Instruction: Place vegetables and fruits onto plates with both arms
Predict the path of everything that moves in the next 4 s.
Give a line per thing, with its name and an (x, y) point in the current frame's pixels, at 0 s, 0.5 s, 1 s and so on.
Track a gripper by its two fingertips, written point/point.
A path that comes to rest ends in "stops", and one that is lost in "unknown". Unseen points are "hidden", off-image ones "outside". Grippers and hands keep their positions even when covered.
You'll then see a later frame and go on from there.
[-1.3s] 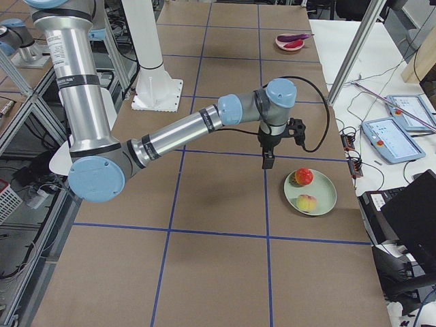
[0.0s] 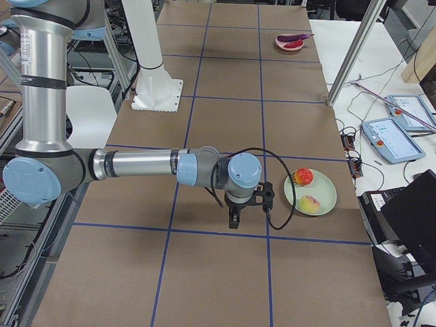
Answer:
robot's right gripper: (235, 196)/(233, 221) (231, 204)/(228, 228) (232, 204)/(230, 228) (233, 202)/(231, 227) (236, 201)/(236, 226) stops

